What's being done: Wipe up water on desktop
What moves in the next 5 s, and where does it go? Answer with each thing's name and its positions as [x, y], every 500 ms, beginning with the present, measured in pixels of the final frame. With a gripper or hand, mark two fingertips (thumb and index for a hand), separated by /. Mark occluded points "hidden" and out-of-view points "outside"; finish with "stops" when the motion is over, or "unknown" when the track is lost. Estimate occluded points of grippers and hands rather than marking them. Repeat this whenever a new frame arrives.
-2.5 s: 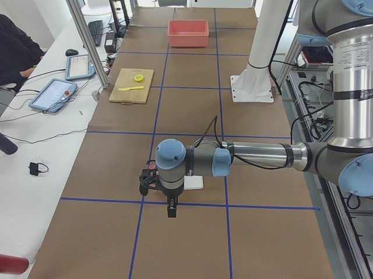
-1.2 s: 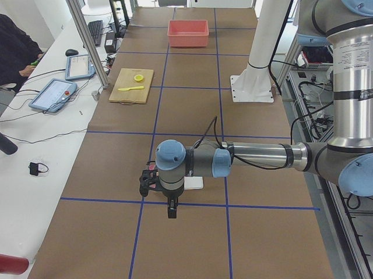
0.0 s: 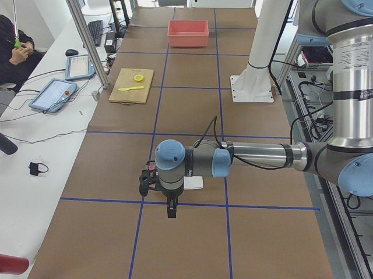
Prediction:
long stick with green handle: [15, 23] [13, 30] [10, 37] [10, 41] [12, 43] [13, 44] [13, 45] [13, 45] [14, 41] [17, 34] [16, 38]
hand on the left: [21, 48]/[27, 50] [24, 51]/[31, 53] [26, 53]/[35, 55] [28, 57]/[36, 59] [30, 60]/[37, 63] [31, 63]/[36, 65] stops
hand on the right: [22, 44]/[27, 49] [22, 45]/[28, 51] [23, 47]/[28, 53] [25, 49]/[31, 55] [28, 53]/[34, 58] [30, 55]/[36, 59] [29, 55]/[35, 60] [29, 55]/[35, 60] [29, 55]/[34, 61] stops
robot's left gripper: [173, 214]/[174, 192] [172, 213]/[174, 191] [170, 210]/[173, 188] [165, 203]/[168, 181] [166, 197]/[167, 175] [167, 200]/[167, 178] [164, 199]/[163, 177] [158, 201]/[155, 179] [162, 203]/[158, 182] [161, 192]/[158, 172] [159, 184]/[157, 164]

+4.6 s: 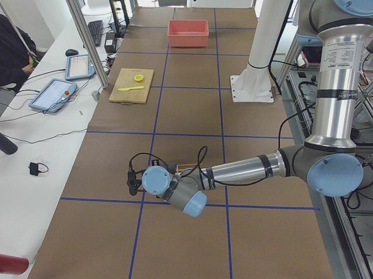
long stick with green handle: [18, 32] [15, 41] [12, 50] [18, 42] [26, 30] [26, 30] [27, 30] [22, 37] [14, 48] [13, 49] [11, 51]
robot's left gripper: [160, 189]/[157, 169] [158, 184]/[157, 164] [159, 182]/[157, 162] [159, 177]/[158, 164] [159, 171]/[159, 170] [158, 168]/[158, 167] [157, 163]/[157, 162] [152, 150]/[152, 150] [140, 121]/[140, 120] [133, 105]/[133, 104] [132, 87]/[131, 87]
robot's right gripper: [194, 2]/outside [194, 2]/outside [194, 2]/outside [194, 2]/outside [194, 2]/outside [194, 2]/outside [194, 2]/outside [194, 2]/outside [190, 0]/outside [186, 6]/[181, 2] [180, 18]/[173, 16]

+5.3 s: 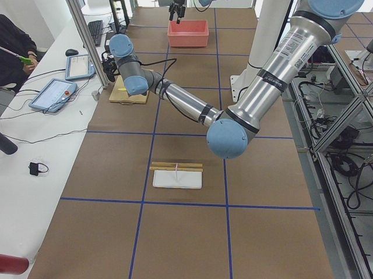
grey and pink cloth: hidden hidden [146, 73] [154, 65] [163, 60] [172, 57] [177, 55] stops
long stick with green handle: [10, 52] [10, 53] [11, 50] [15, 39] [18, 32] [21, 31] [18, 38] [11, 51] [12, 52] [13, 52] [16, 44]
robot's left gripper: [133, 79]/[133, 78] [137, 71]/[136, 71] [142, 68]/[142, 67] [151, 60]/[151, 60] [160, 54]/[160, 53] [170, 51]/[169, 51] [175, 48]/[174, 48] [175, 48]/[175, 48] [175, 49]/[175, 49] [174, 53]/[172, 50] [175, 59]/[167, 48]
robot's right gripper: [176, 23]/[170, 20] [181, 31]/[175, 28] [189, 43]/[182, 38] [190, 51]/[183, 44] [188, 53]/[182, 46] [186, 53]/[180, 46] [185, 53]/[179, 45] [182, 52]/[179, 48] stops

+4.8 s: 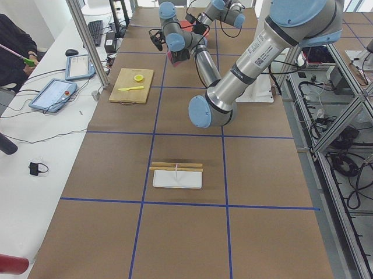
grey and pink cloth: [178, 56] [178, 53] [177, 47] [178, 46] [180, 49] [182, 53] [185, 59] [189, 64] [194, 70] [193, 70] [190, 68]
long stick with green handle: [13, 52] [22, 39] [33, 33] [38, 30] stops
robot's left gripper: [176, 57]/[170, 48] [170, 64]/[161, 54] [163, 75]/[154, 64] [152, 88]/[148, 74] [139, 120]/[143, 106] [138, 132]/[142, 117] [136, 133]/[141, 119] [132, 135]/[137, 120] [131, 134]/[135, 120] [129, 132]/[134, 118] [128, 132]/[133, 117]
robot's right gripper: [181, 51]/[181, 50] [179, 48]/[179, 48] [175, 40]/[175, 40] [177, 40]/[177, 40] [179, 44]/[179, 43] [182, 50]/[182, 50] [186, 61]/[186, 60] [190, 67]/[190, 67] [194, 71]/[194, 71] [194, 69]/[194, 69] [189, 66]/[189, 65]

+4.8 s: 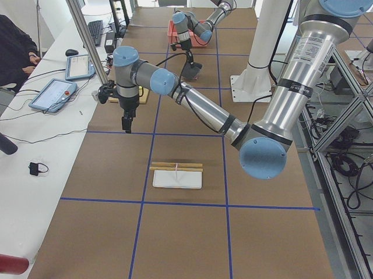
grey and pink cloth: [192, 70] [187, 66] [183, 62] [181, 57] [182, 51] [184, 51] [190, 58] [188, 53] [184, 43] [180, 33] [178, 23]
robot's right gripper: [192, 68]/[192, 67] [185, 64]/[185, 64] [182, 60]/[182, 60] [179, 53]/[179, 53] [179, 40]/[179, 40] [183, 44]/[182, 44] [188, 54]/[188, 54] [195, 61]/[195, 61] [196, 54]/[196, 54] [183, 31]/[183, 31] [178, 15]/[178, 15]

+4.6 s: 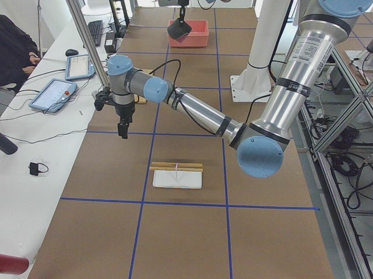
grey and pink cloth: [179, 30] [178, 20] [178, 17] [180, 24] [181, 31] stops
hand on the right: [37, 56]/[40, 60] [38, 55]/[40, 60] [38, 55]/[40, 60] [38, 53]/[40, 58] [39, 51]/[40, 57] [39, 52]/[40, 58] [40, 53]/[41, 59] [41, 51]/[42, 57] [41, 49]/[44, 54] stops
robot's left gripper: [125, 138]/[130, 123] [125, 137]/[130, 122] [124, 137]/[129, 122] [124, 137]/[129, 122] [124, 136]/[129, 121] [124, 137]/[130, 122] [124, 162]/[130, 144] [127, 194]/[133, 174] [136, 203]/[140, 182] [138, 203]/[141, 182] [139, 204]/[142, 183]
robot's right gripper: [180, 25]/[180, 25] [178, 13]/[178, 12] [179, 10]/[179, 10] [179, 11]/[179, 10] [181, 14]/[179, 9] [182, 11]/[179, 3] [178, 1]/outside outside [181, 3]/outside [181, 6]/[182, 1] [179, 4]/[180, 0]

